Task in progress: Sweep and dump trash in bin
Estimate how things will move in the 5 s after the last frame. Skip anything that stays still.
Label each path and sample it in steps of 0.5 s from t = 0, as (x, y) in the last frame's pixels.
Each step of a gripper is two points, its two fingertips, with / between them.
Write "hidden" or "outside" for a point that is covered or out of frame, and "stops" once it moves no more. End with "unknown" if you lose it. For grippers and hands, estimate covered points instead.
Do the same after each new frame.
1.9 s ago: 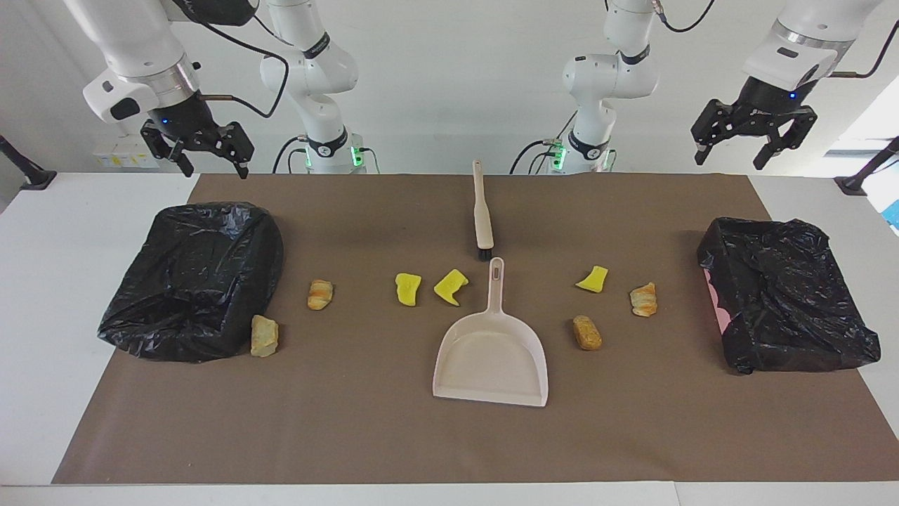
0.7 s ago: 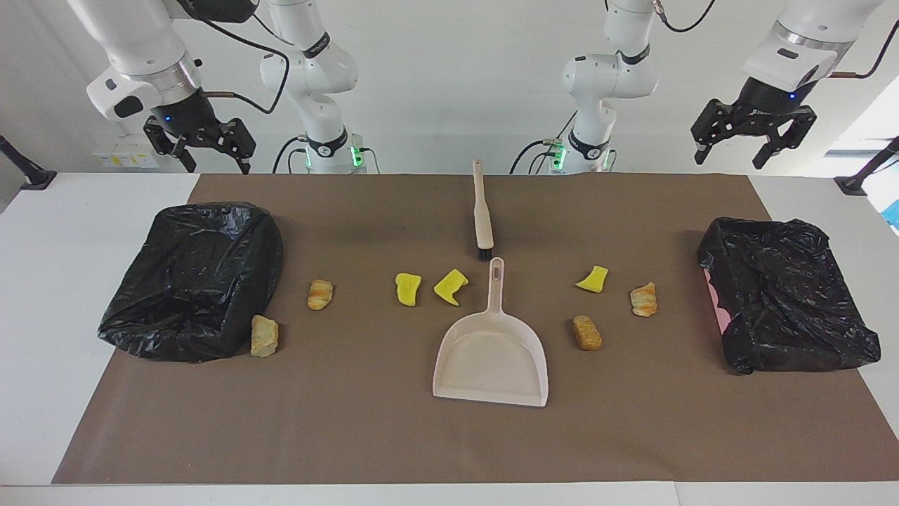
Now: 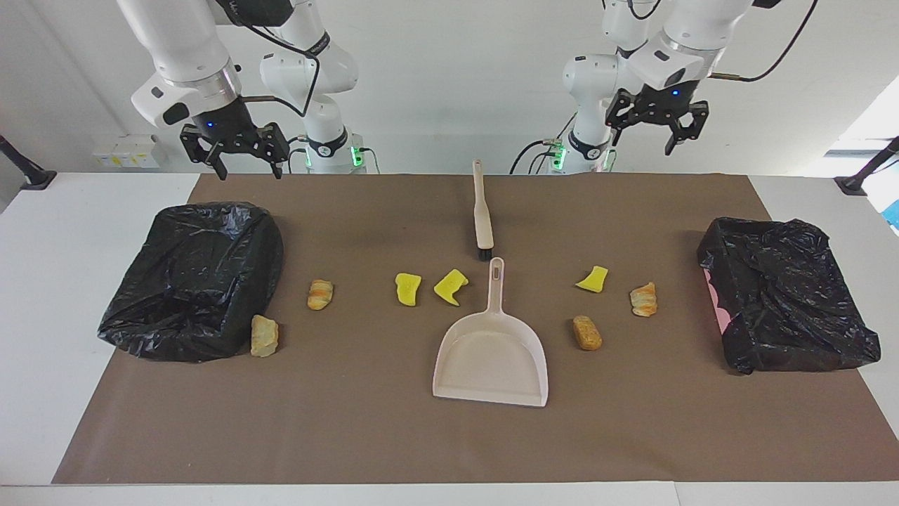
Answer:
beige dustpan: (492, 350) (492, 350) (492, 350) (492, 350) (492, 350) (492, 350) (492, 350) (485, 349) (469, 349) (442, 348) (435, 331)
beige hand brush: (482, 214) (482, 214) (482, 214) (482, 214) hidden hidden hidden (537, 216) (568, 224) (625, 245) (659, 262)
robot's left gripper: (616, 144)/(665, 151) (537, 145)/(579, 150) (488, 157)/(525, 161) (469, 169)/(503, 172) (465, 183)/(494, 186) (472, 185)/(485, 186) (477, 182)/(486, 182) (509, 175)/(519, 175) (561, 187)/(572, 187) (617, 207)/(628, 207) (646, 227)/(657, 227)
robot's right gripper: (226, 176)/(277, 176) (284, 216)/(332, 215) (355, 255)/(400, 257) (402, 272)/(444, 274) (437, 278)/(478, 282) (468, 291)/(508, 297) (474, 295)/(506, 300) (476, 296)/(499, 299) (474, 300)/(488, 302) (426, 294)/(441, 293) (396, 283)/(410, 277)

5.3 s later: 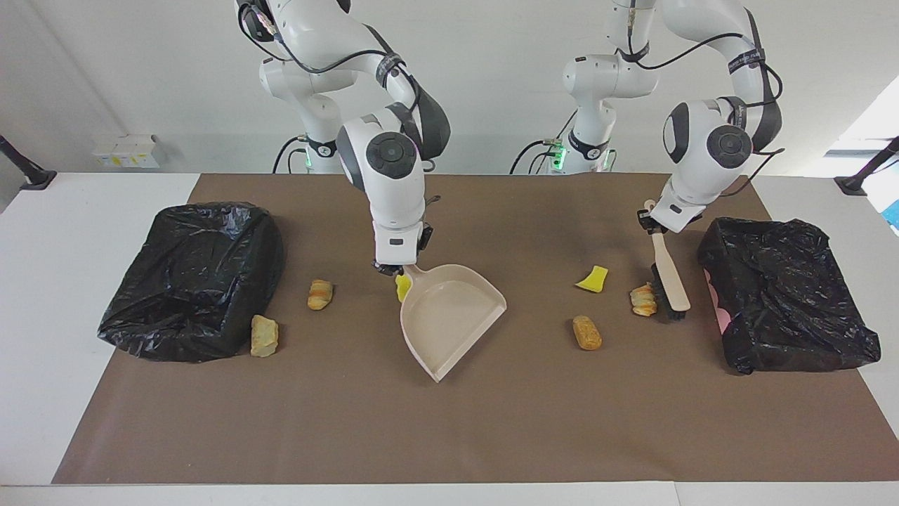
beige dustpan: (447, 313) (472, 285) (488, 285) (483, 289) (478, 288) (475, 285) (474, 280) stops
beige hand brush: (667, 267) (652, 267) (607, 265) (575, 262) (569, 259) (577, 251) (558, 244) (520, 244) (522, 248) (589, 291) (608, 315)
yellow sponge piece: hidden hidden (449, 287) (441, 289) (436, 291) stops
yellow sponge piece: (593, 280) (593, 280) (570, 271) (547, 264) (538, 261) (539, 261) (519, 258) (482, 253) stops
croissant piece: (643, 299) (637, 294) (587, 285) (554, 282) (542, 282) (542, 282) (528, 280) (502, 274) (489, 276) stops
robot's left gripper: (651, 232)/(661, 231) (633, 235)/(644, 233) (591, 231)/(601, 231) (561, 227)/(571, 227) (554, 226)/(563, 226) (555, 217)/(564, 214) (542, 217)/(551, 214) (505, 212)/(514, 212) (507, 213)/(517, 213) (590, 252)/(601, 252) (610, 276)/(621, 278)
robot's right gripper: (400, 273)/(411, 264) (421, 266)/(426, 255) (449, 269)/(452, 258) (430, 280)/(435, 269) (432, 279)/(436, 268) (424, 284)/(425, 273) (425, 282)/(426, 270) stops

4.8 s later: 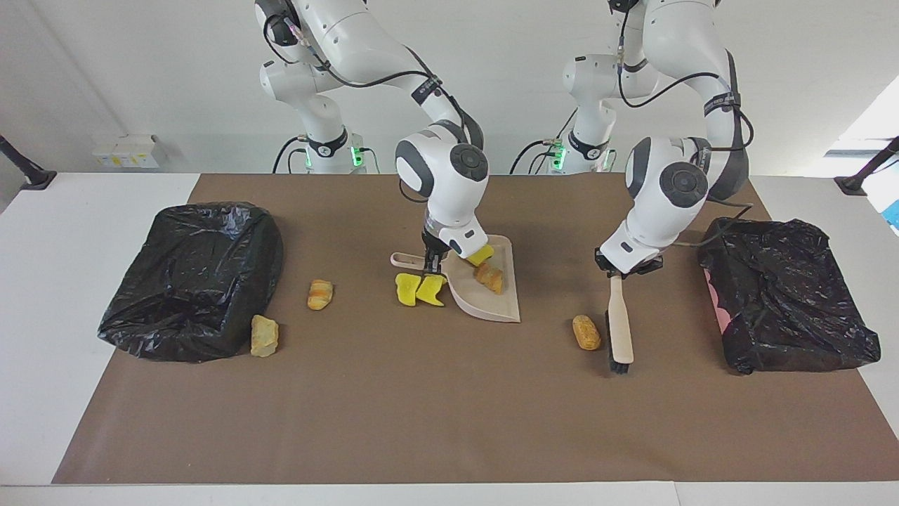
beige dustpan: (473, 277) (473, 277) (473, 279) (471, 281) (457, 284) (401, 284) (317, 283) (224, 272) (157, 247) (142, 241) (141, 233)
beige hand brush: (618, 319) (591, 307) (539, 278) (531, 272) (535, 258) (512, 225) (492, 197) (486, 191) stops
yellow sponge piece: (479, 256) (479, 256) (479, 256) (478, 258) (465, 261) (413, 259) (332, 257) (241, 245) (177, 222) (164, 220) (173, 216)
croissant piece: (490, 278) (490, 278) (490, 280) (488, 282) (474, 286) (418, 287) (336, 286) (244, 275) (180, 251) (174, 249) (212, 250)
oval brown bread roll: (587, 333) (570, 327) (512, 299) (472, 291) (442, 291) (381, 293) (296, 295) (202, 284) (135, 258) (134, 255) (208, 267)
robot's left gripper: (610, 275)/(621, 276) (596, 268)/(607, 271) (539, 239)/(549, 242) (523, 234)/(533, 235) (531, 223)/(542, 223) (499, 195)/(509, 194) (482, 167)/(491, 167) (477, 164)/(486, 164) (473, 166)/(491, 166) (490, 182)/(525, 186) (581, 194)/(627, 200)
robot's right gripper: (427, 275)/(428, 263) (427, 275)/(428, 263) (427, 275)/(428, 264) (426, 275)/(427, 264) (408, 279)/(411, 268) (348, 271)/(353, 259) (256, 279)/(262, 265) (159, 268)/(167, 254) (77, 235)/(84, 221) (71, 231)/(76, 217) (63, 212)/(69, 198)

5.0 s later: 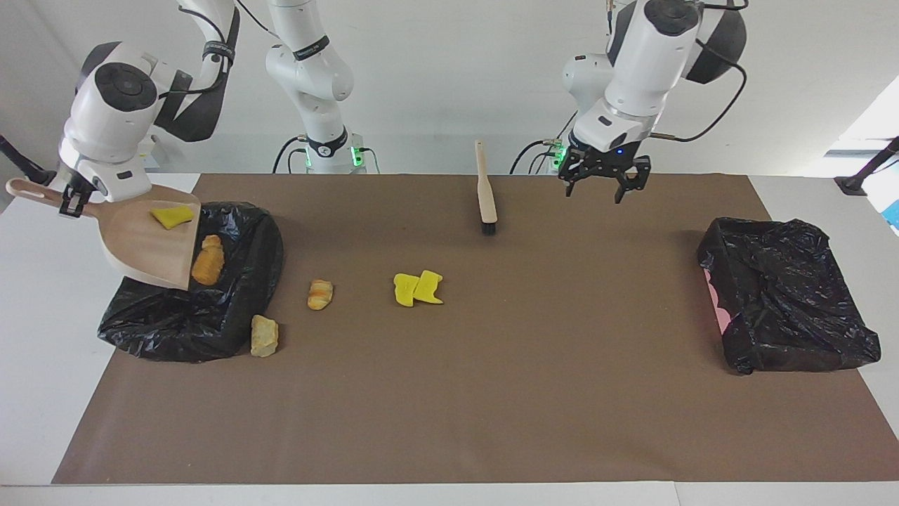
beige dustpan: (140, 233) (141, 231) (129, 219) (187, 236) (268, 263) (324, 290) (363, 301) (411, 306) (461, 319) (480, 328) (489, 332)
yellow sponge piece: (173, 216) (178, 218) (181, 245) hidden (180, 250) stops
oval brown bread roll: (207, 266) (225, 277) (225, 277) hidden (225, 277) stops
robot's left gripper: (571, 194)/(616, 200) (646, 172)/(697, 179) (676, 173)/(729, 179) (696, 172)/(749, 176) stops
robot's right gripper: (67, 215)/(72, 201) (68, 209)/(74, 195) (39, 180)/(46, 167) (113, 214)/(120, 202) (199, 245)/(207, 234) (271, 257)/(283, 248) (326, 253)/(340, 247) (390, 253)/(404, 250) (457, 268)/(471, 268) (478, 282)/(499, 282) (448, 265)/(488, 266)

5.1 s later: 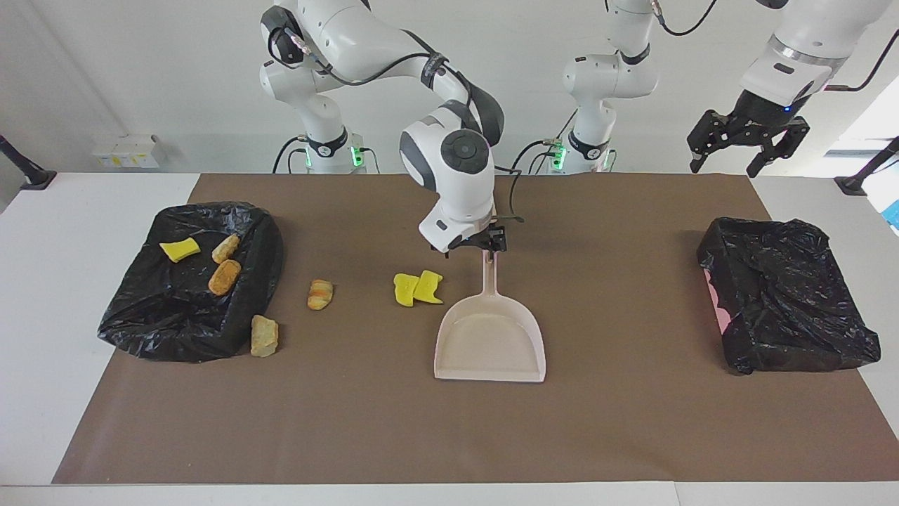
beige dustpan: (489, 332) (489, 332) (489, 332) (489, 332) (489, 332) (489, 332) (489, 332) (488, 332) (486, 333) (489, 326) (497, 299)
beige hand brush: hidden (485, 191) (485, 191) (485, 191) hidden hidden (473, 193) (432, 212) (363, 257) (286, 293) (268, 313)
robot's left gripper: (697, 169)/(750, 173) (692, 169)/(745, 173) (686, 169)/(739, 173) (626, 172)/(679, 181) (525, 208)/(571, 217) (472, 249)/(512, 254) (467, 263)/(505, 267) (477, 265)/(499, 267) (484, 267)/(497, 268) (512, 257)/(525, 261) (548, 241)/(558, 250)
robot's right gripper: (449, 254)/(489, 254) (465, 209)/(501, 206) (465, 172)/(498, 168) (464, 164)/(496, 160) (469, 173)/(492, 171) (477, 173)/(485, 173) (474, 171)/(482, 171) (439, 180)/(448, 181) (362, 227)/(373, 227) (278, 260)/(289, 261) (262, 280)/(273, 282)

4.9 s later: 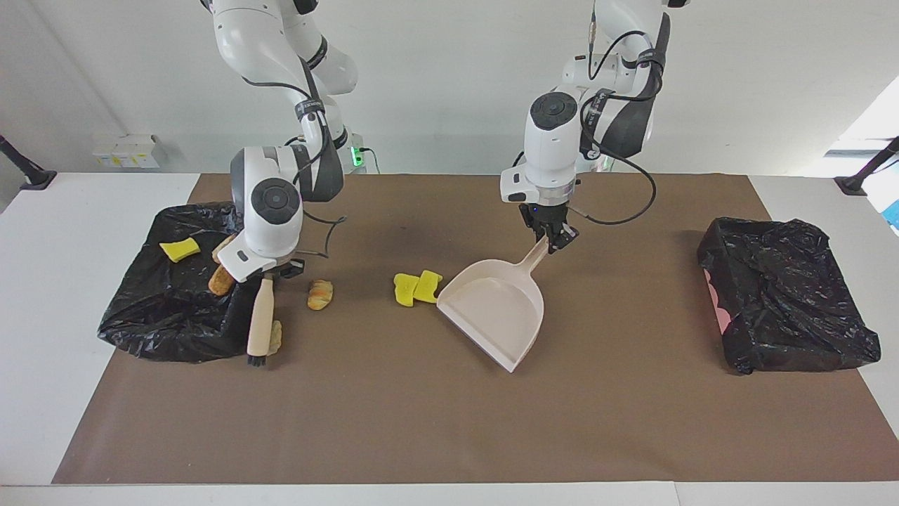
beige dustpan: (496, 305) (502, 283) (503, 270) (492, 264) (486, 263) stops
beige hand brush: (261, 313) (291, 311) (341, 297) (281, 305) (293, 307) (360, 294) (419, 272) (425, 263) (343, 275) (315, 258) (330, 255)
yellow sponge piece: (405, 290) (403, 287) (403, 287) (403, 287) (403, 287) (403, 287) (443, 261) (482, 251) stops
yellow sponge piece: (427, 288) (430, 274) (430, 274) (430, 274) (430, 274) (430, 274) (445, 246) (469, 234) stops
small striped bread piece: (320, 294) (321, 293) (330, 284) (330, 284) (331, 283) (348, 274) stops
pale bread chunk: (268, 336) (270, 331) (306, 326) (308, 326) (314, 325) (381, 310) (444, 288) (487, 275) stops
robot's left gripper: (541, 244)/(552, 251) (564, 239)/(571, 250) (566, 232)/(571, 243) (556, 234)/(560, 244) (550, 235)/(554, 245) (548, 235)/(553, 244) (547, 235)/(552, 244) (547, 235)/(552, 244) (547, 235)/(552, 244) (545, 233)/(550, 244) (539, 234)/(546, 245)
robot's right gripper: (263, 277)/(275, 278) (294, 276)/(305, 277) (342, 262)/(352, 262) (286, 265)/(298, 267) (288, 273)/(299, 273) (352, 262)/(362, 261) (407, 241)/(417, 239) (419, 231)/(429, 229) (341, 239)/(351, 238) (316, 225)/(326, 226) (327, 224)/(337, 224)

